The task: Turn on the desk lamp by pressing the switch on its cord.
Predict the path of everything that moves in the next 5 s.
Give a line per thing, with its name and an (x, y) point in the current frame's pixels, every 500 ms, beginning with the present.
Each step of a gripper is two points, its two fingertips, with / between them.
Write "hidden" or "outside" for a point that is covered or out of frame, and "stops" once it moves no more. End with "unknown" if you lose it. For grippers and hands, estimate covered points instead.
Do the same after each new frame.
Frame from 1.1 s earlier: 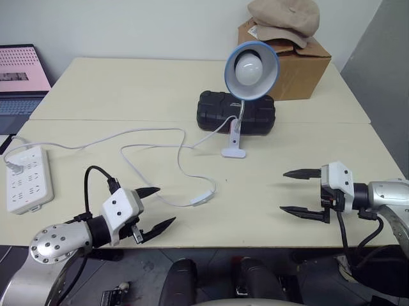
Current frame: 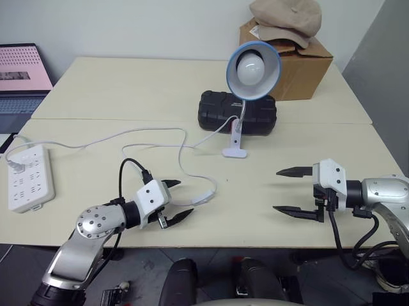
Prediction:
white inline cord switch: (203, 198) (205, 194) (208, 189) (213, 182) (214, 181) stops
left gripper: (181, 182)/(194, 208) (191, 183)/(200, 203) (199, 185)/(204, 197) (206, 181)/(209, 189) (207, 180)/(211, 189) stops
right gripper: (276, 173)/(272, 207) (268, 168)/(264, 202) (260, 161)/(255, 194) (238, 156)/(235, 190) (212, 170)/(214, 202) (212, 175)/(213, 195) (214, 181)/(215, 190) (216, 179)/(217, 191) (217, 175)/(219, 191) (217, 176)/(218, 190) (217, 179)/(217, 188)

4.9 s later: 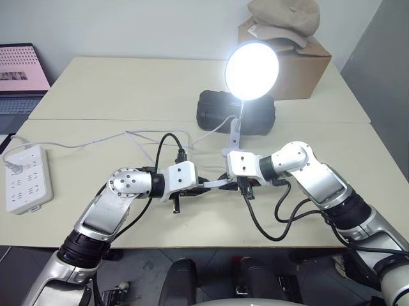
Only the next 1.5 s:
left gripper: (210, 181)/(212, 189) (210, 180)/(212, 188) (213, 178)/(215, 185) (214, 172)/(216, 187)
right gripper: (217, 180)/(218, 188) (213, 175)/(215, 189) (241, 168)/(240, 200) (258, 169)/(251, 200)

